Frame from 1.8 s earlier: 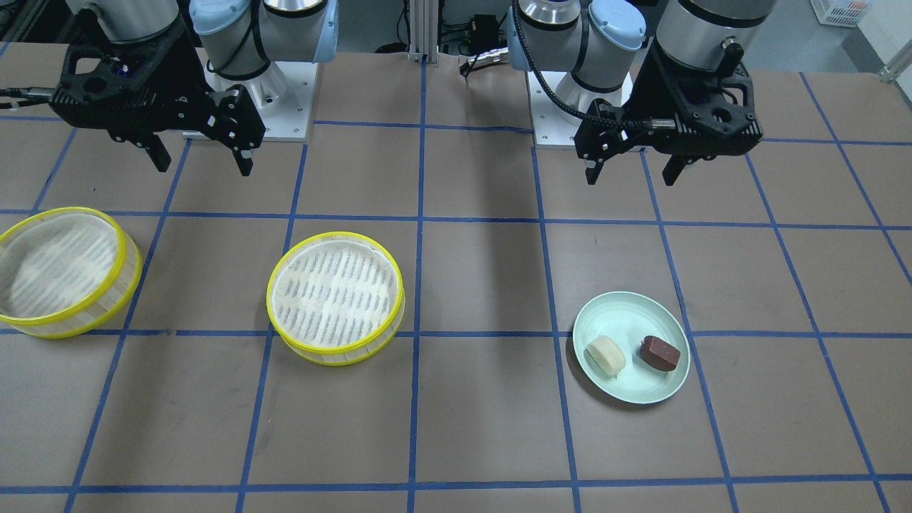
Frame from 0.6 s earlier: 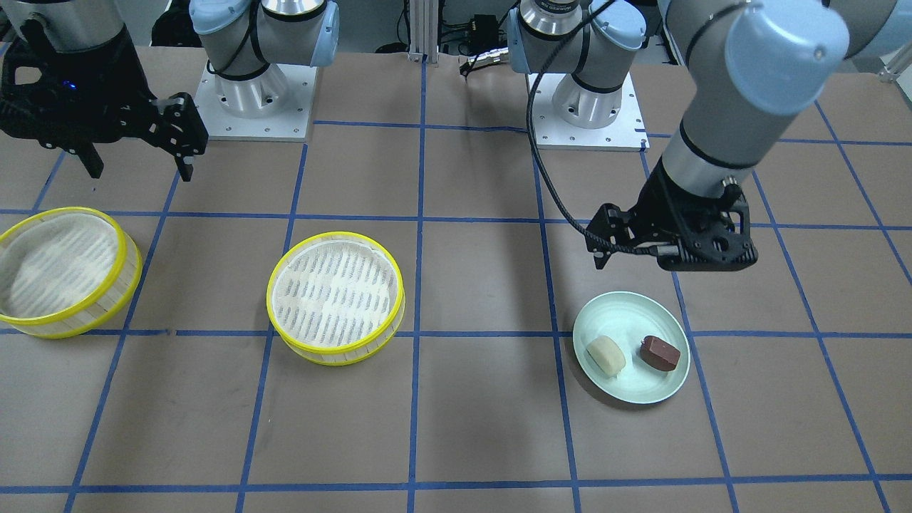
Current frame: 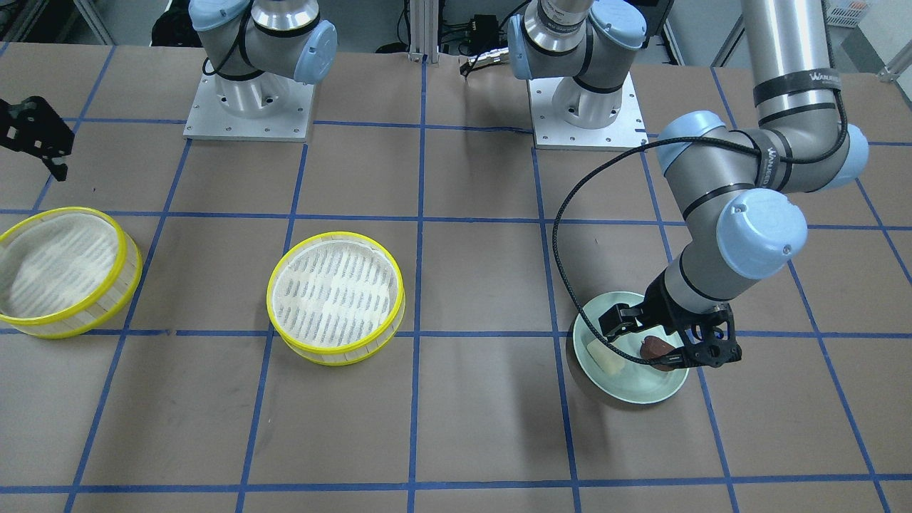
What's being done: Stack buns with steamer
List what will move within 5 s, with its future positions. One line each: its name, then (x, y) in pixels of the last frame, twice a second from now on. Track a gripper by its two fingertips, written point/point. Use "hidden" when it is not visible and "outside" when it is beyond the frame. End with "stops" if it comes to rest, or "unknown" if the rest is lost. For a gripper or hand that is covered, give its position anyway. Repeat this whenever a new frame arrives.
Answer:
yellow-rimmed steamer tray: (63, 272) (63, 272) (63, 269) (65, 263) (65, 257) (55, 249) (51, 234) (52, 218) (56, 211) (59, 204) (106, 229)
white bun: (606, 355) hidden hidden hidden (608, 357) (608, 351) (561, 332) (490, 310) (419, 297) (349, 284) (332, 286)
robot's left gripper: (661, 330)/(609, 337) (642, 354)/(593, 361) (634, 352)/(589, 359) (625, 349)/(591, 356) (609, 347)/(596, 350) (611, 348)/(607, 348) (557, 319)/(553, 320) (438, 284)/(434, 285) (370, 271)/(366, 271) (360, 273)/(343, 272) (375, 271)/(318, 267)
robot's right gripper: (60, 177)/outside (8, 199)/outside (1, 232)/outside (3, 250)/outside outside outside outside outside outside outside outside

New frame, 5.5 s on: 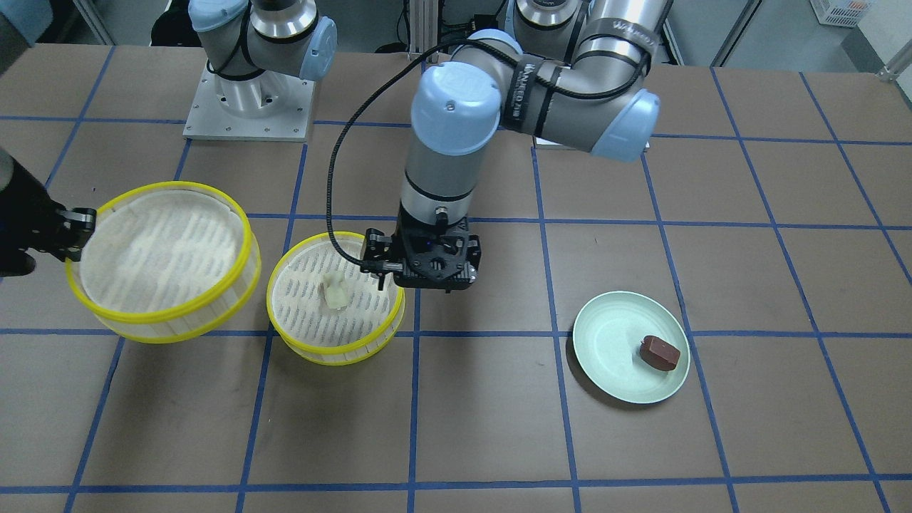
yellow-rimmed steamer tray: (164, 262) (260, 274) (327, 282) stops
brown bun: (658, 352) (658, 352) (658, 352) (658, 352) (658, 352) (659, 353) (661, 357) (660, 359) (648, 356) (567, 325) (481, 294)
robot's left gripper: (444, 289)/(384, 287) (573, 303)/(515, 305) (651, 314)/(598, 318) (669, 332)/(619, 338) (675, 339)/(628, 347) (671, 339)/(631, 347) (673, 348)/(634, 356) (660, 354)/(646, 356) (655, 357)/(651, 357) (589, 329)/(584, 330) (464, 284)/(459, 284)
robot's right gripper: (79, 254)/(72, 255) (225, 269)/(219, 269) (258, 276)/(252, 276) (260, 276)/(255, 277) (263, 275)/(257, 275) (269, 270)/(230, 270) (256, 221)/(184, 219) (242, 176)/(163, 170) (235, 171)/(155, 163) stops

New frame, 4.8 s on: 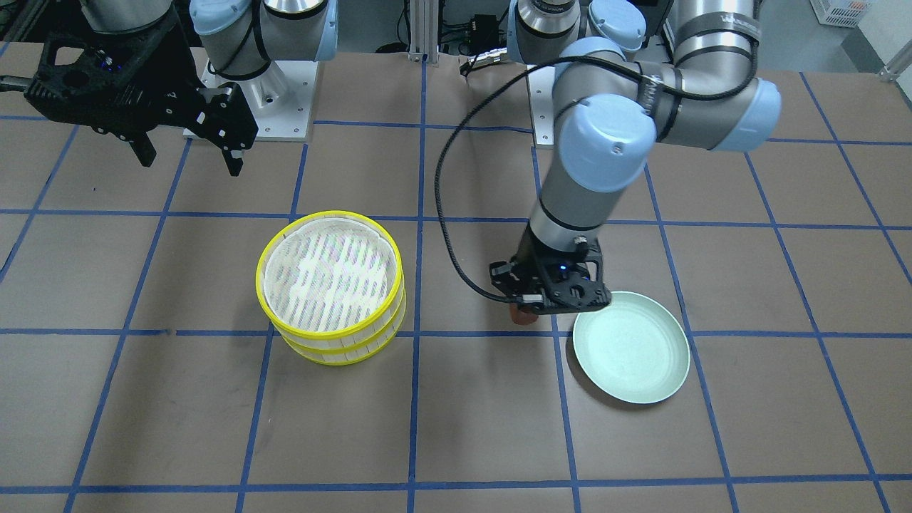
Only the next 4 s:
brown bun: (524, 309) (432, 277) (404, 271) (386, 267) (375, 265) stops
robot's left gripper: (524, 304)/(519, 305) (417, 267)/(412, 267) (367, 256)/(362, 257) (367, 257)/(332, 258) (387, 254)/(326, 254) (483, 272)/(418, 268) (599, 228)/(529, 227) (638, 174)/(564, 176) (649, 171)/(575, 173)

